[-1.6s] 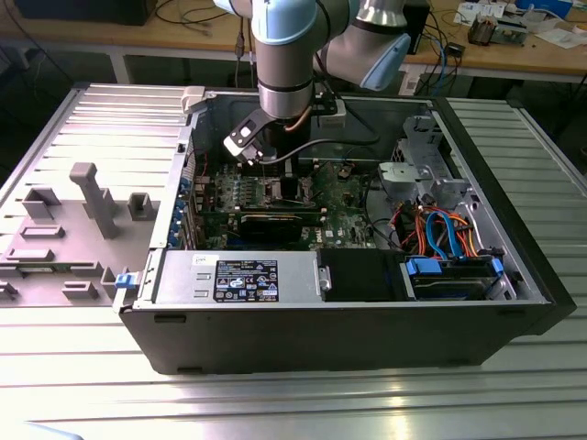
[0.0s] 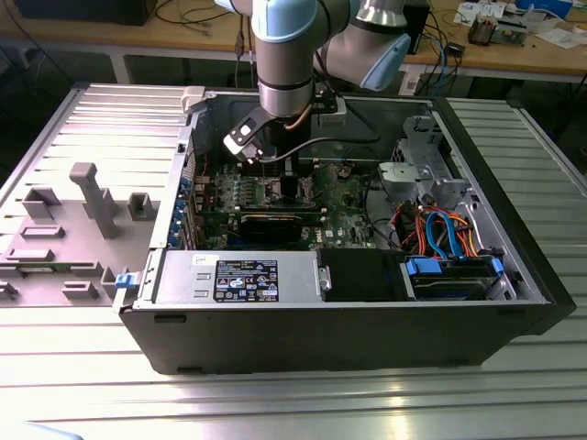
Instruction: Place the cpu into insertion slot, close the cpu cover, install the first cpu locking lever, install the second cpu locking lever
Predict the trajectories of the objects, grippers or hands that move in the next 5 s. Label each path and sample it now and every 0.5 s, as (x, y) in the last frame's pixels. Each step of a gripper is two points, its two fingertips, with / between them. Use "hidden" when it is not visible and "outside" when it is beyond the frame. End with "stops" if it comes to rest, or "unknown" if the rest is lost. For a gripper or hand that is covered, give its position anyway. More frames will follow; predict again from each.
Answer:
gripper: (289, 201)/(288, 182) (289, 201)/(288, 180) (290, 195)/(288, 174) (290, 187)/(290, 184) (290, 185)/(290, 185) stops

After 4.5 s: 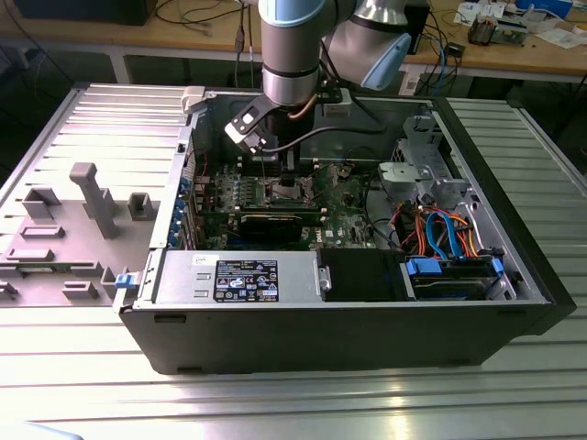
gripper: (288, 184)/(288, 184) (288, 182)/(288, 182) (288, 182)/(288, 182) (288, 182)/(288, 181) (288, 180)/(288, 180) (288, 177)/(288, 177) (289, 173)/(289, 173) (289, 169)/(289, 168) stops

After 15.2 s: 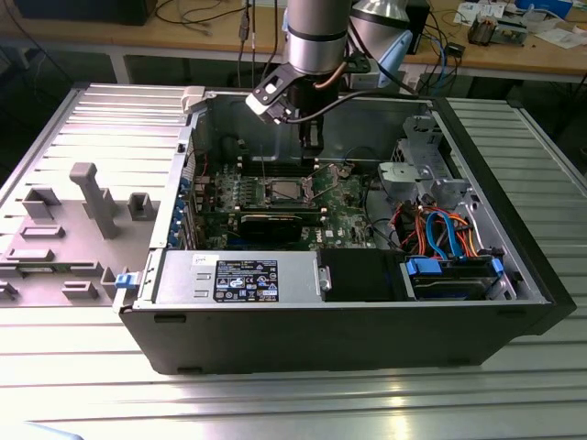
gripper: (307, 165)/(307, 165) (309, 165)/(309, 165) (311, 165)/(311, 165) (312, 165)/(312, 165) (312, 165)/(312, 165) (313, 165)/(313, 165) (313, 165)/(313, 165) (314, 165)/(314, 165) (314, 165)/(314, 165) (315, 165)/(315, 165) (322, 165)/(322, 165)

